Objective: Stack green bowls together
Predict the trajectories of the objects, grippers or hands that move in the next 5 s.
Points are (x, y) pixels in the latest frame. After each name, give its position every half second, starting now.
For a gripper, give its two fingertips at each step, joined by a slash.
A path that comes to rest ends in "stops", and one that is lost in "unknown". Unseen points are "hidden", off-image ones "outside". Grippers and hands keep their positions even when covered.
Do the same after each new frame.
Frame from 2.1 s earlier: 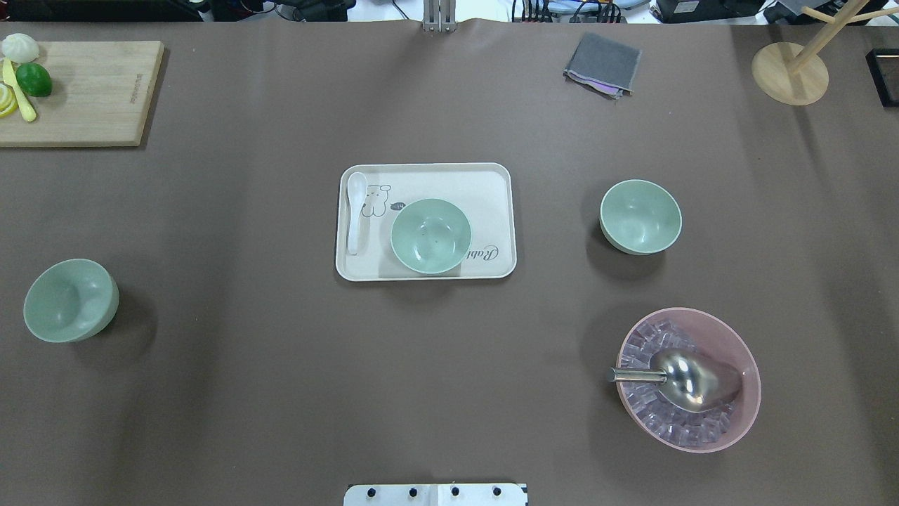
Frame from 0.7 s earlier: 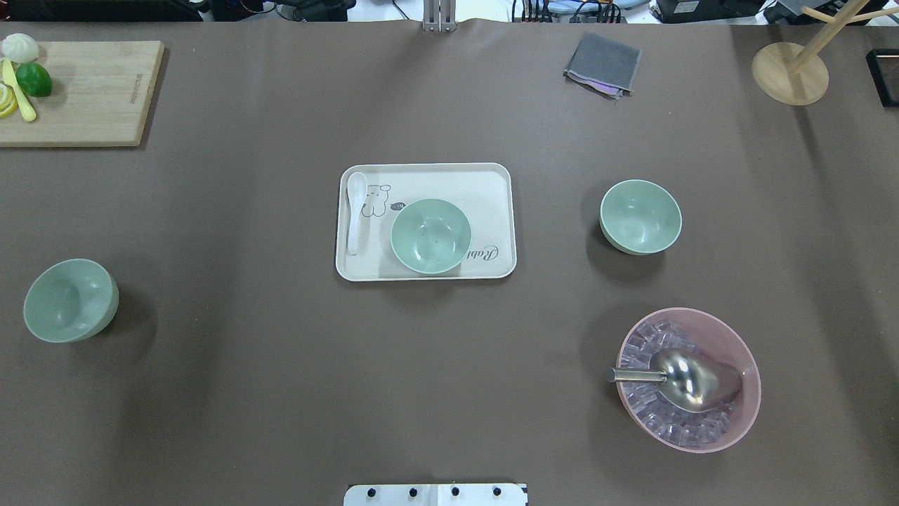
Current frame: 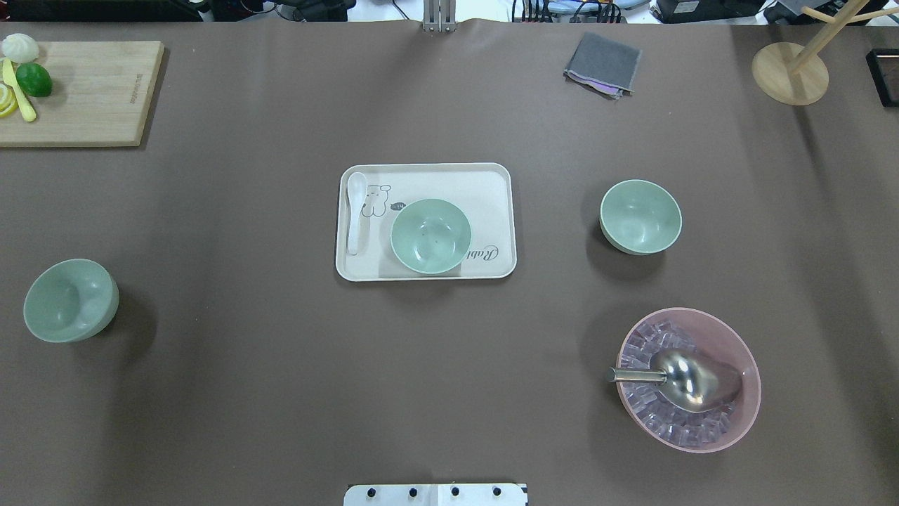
green bowl: (70, 299) (70, 299) (70, 299) (70, 299) (70, 299) (70, 299) (70, 300) (70, 302) (102, 278) (154, 237) (241, 213)
robot's left gripper: outside outside/(14, 207) (22, 236)/(61, 250) (19, 271)/(43, 282) (26, 279)/(39, 285) (33, 283)/(43, 288) (37, 286)/(44, 289) (38, 287)/(43, 290) (47, 278)/(49, 279) (107, 234)/(108, 235) (213, 181)/(215, 181)

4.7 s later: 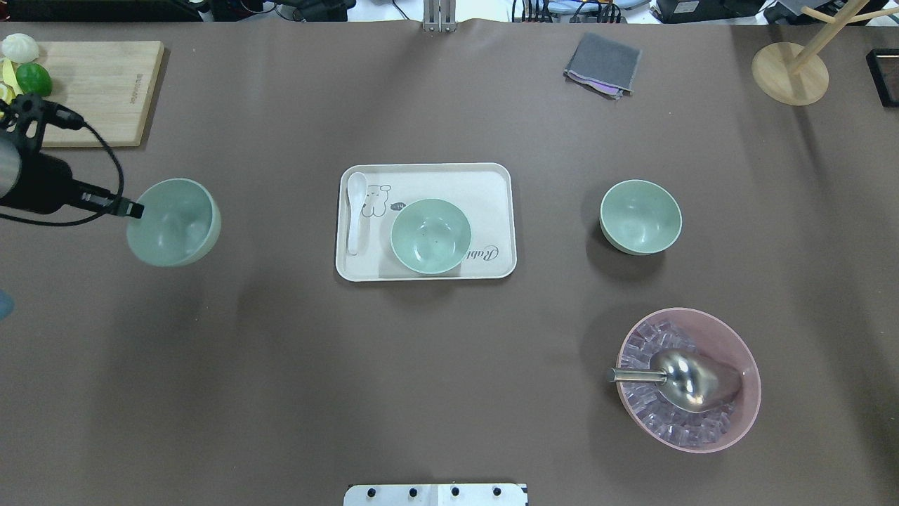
green bowl: (174, 222) (282, 207) (372, 202) (414, 218) (428, 229) (431, 234) stops
robot's left gripper: (141, 210)/(143, 210) (255, 181)/(257, 181) (332, 206)/(334, 206) (377, 225)/(379, 225) (389, 234)/(391, 234) stops

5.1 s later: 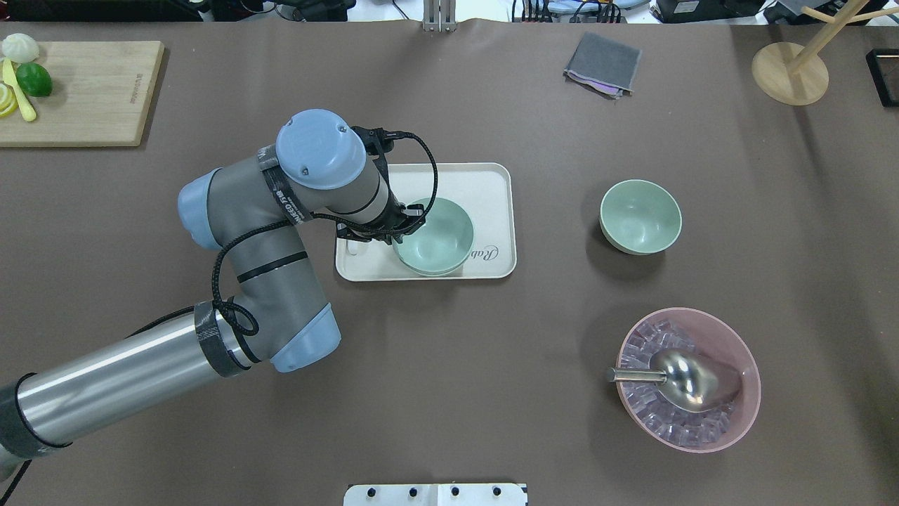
robot's left gripper: (394, 237)/(399, 237) (365, 225)/(408, 217) (175, 185)/(238, 191) outside/(18, 195) outside outside outside outside outside stops
robot's right gripper: outside outside outside (843, 227)/(897, 218) (726, 217)/(779, 210) (668, 224)/(712, 222) (663, 232)/(700, 231) (661, 230)/(687, 229) (662, 227)/(675, 226) stops

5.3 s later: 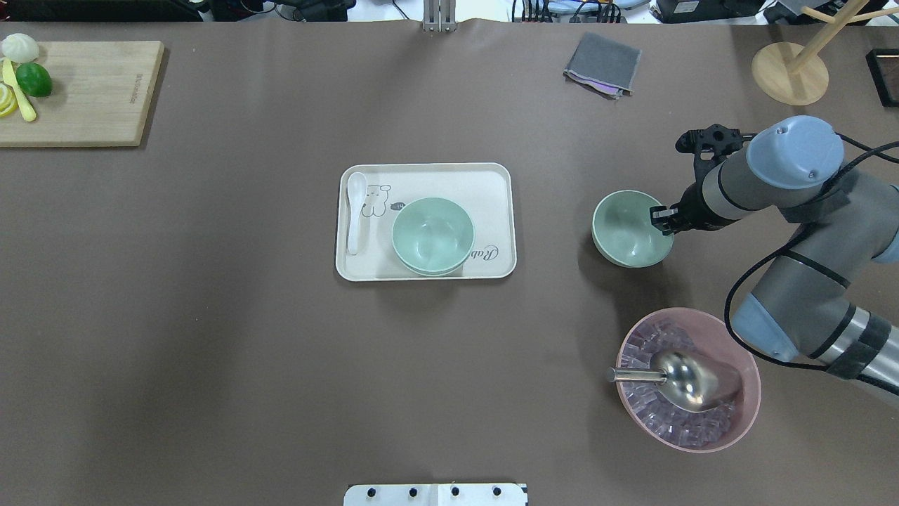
green bowl: (632, 229) (583, 219) (534, 209) (487, 202) (451, 211) (440, 219) (430, 226) stops
robot's right gripper: (663, 228)/(666, 228) (632, 197)/(635, 197) (588, 177)/(591, 177) (529, 204)/(532, 204) (487, 212)/(490, 212) (469, 225)/(472, 225) (469, 226)/(472, 226) (472, 227)/(475, 227) (474, 230)/(477, 230) (459, 228)/(486, 229) (472, 209)/(524, 215)

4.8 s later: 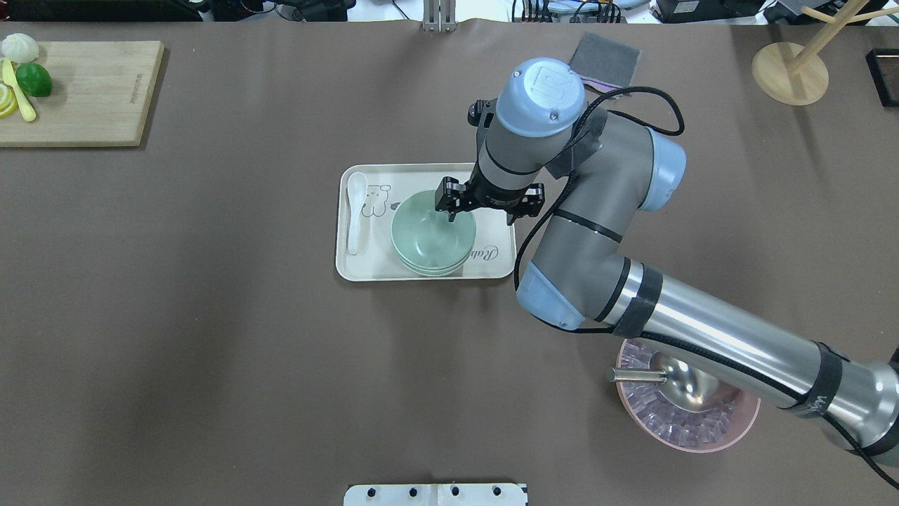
robot's right gripper: (456, 217)/(506, 220) (524, 183)/(576, 191) (645, 175)/(698, 173) (781, 191)/(842, 184) outside outside outside outside outside outside outside

